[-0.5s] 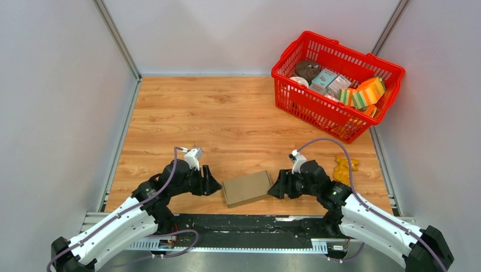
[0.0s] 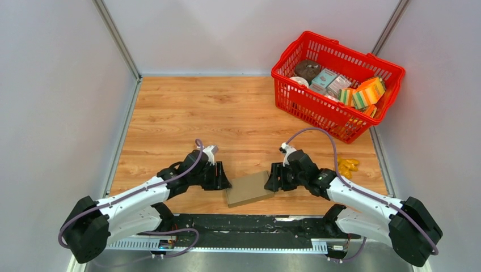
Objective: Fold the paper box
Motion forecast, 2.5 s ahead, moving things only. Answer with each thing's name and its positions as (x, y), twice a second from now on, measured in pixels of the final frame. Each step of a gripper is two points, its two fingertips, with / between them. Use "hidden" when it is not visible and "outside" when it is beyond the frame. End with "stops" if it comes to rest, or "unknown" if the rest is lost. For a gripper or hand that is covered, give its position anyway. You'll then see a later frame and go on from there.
brown cardboard box: (249, 189) (265, 171) (278, 151) (283, 144) stops
robot's left gripper: (224, 186)/(231, 186) (244, 162)/(251, 161) (270, 128)/(276, 128) (269, 123)/(281, 124) (234, 130)/(248, 133) (178, 137)/(195, 143)
robot's right gripper: (265, 187)/(275, 185) (279, 173)/(285, 175) (289, 156)/(296, 161) (293, 149)/(306, 158) (293, 145)/(310, 153) (309, 137)/(331, 140)

